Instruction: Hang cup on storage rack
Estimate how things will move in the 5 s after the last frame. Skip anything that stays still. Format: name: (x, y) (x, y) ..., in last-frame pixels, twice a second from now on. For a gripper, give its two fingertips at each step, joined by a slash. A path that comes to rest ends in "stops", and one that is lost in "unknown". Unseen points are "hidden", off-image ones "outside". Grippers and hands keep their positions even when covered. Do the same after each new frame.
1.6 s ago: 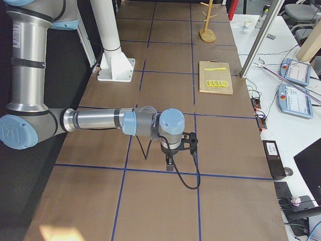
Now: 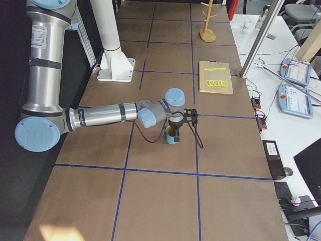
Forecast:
blue cup with yellow interior: (171, 136) (171, 136) (172, 133) (173, 126) (175, 118) (177, 90) (179, 70) stops
robot's right gripper: (176, 126)/(177, 140) (177, 132)/(177, 146) (175, 134)/(175, 145) (174, 136)/(174, 137) (176, 120)/(176, 120) (181, 84)/(181, 85) (177, 68)/(177, 68) (177, 65)/(177, 65) (177, 66)/(176, 67) (177, 63)/(175, 67) (181, 57)/(176, 65)

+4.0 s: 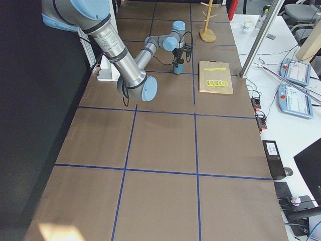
robot's left gripper: outside/(182, 0) outside/(182, 0) outside/(180, 2) (178, 9)/(174, 13) (176, 25)/(169, 27) (182, 41)/(174, 42) (182, 48)/(174, 50) (177, 55)/(168, 57) (174, 60)/(165, 62) (174, 62)/(165, 65) (176, 63)/(167, 66)
robot's right gripper: (177, 66)/(176, 67) (177, 64)/(175, 68) (181, 57)/(176, 65) (186, 61)/(182, 70) (192, 71)/(189, 81) (195, 81)/(194, 91) (197, 85)/(196, 96) stops

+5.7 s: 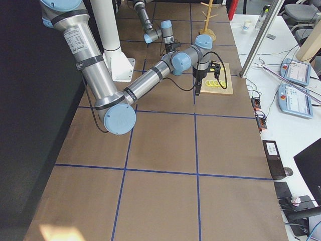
blue cup with yellow interior: (178, 68) (178, 67) (179, 66) (191, 51) (203, 37) (214, 23) (220, 13) (222, 7) stops
robot's left gripper: (177, 64)/(168, 67) (176, 64)/(169, 66) (175, 64)/(174, 64) (181, 57)/(180, 57) (198, 42)/(198, 42) (207, 26)/(208, 26) (212, 16)/(213, 14) (219, 8)/(220, 6) (218, 5)/(220, 3) (219, 7)/(220, 4) (221, 8)/(223, 6)

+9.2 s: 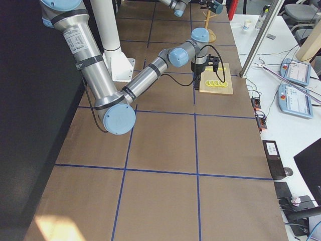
robot's left gripper: (213, 8)/(215, 5) (213, 8)/(214, 6) (213, 9)/(214, 6) (212, 9)/(214, 7) (210, 11)/(214, 5) (206, 10)/outside outside outside outside outside outside
robot's right gripper: (197, 78)/(197, 89) (197, 78)/(197, 89) (197, 78)/(197, 89) (198, 78)/(197, 89) (197, 78)/(197, 89) (198, 78)/(197, 89) (196, 80)/(195, 92) (195, 86)/(194, 98) (195, 96)/(195, 108) (195, 110)/(196, 123) (193, 128)/(195, 144)

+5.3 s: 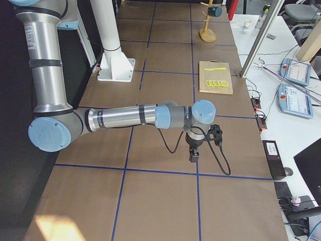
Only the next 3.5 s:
robot's right gripper: (189, 141)/(191, 158) (185, 152)/(186, 170) (183, 155)/(184, 173) (180, 161)/(180, 180) (181, 155)/(180, 174) (177, 155)/(176, 173) stops

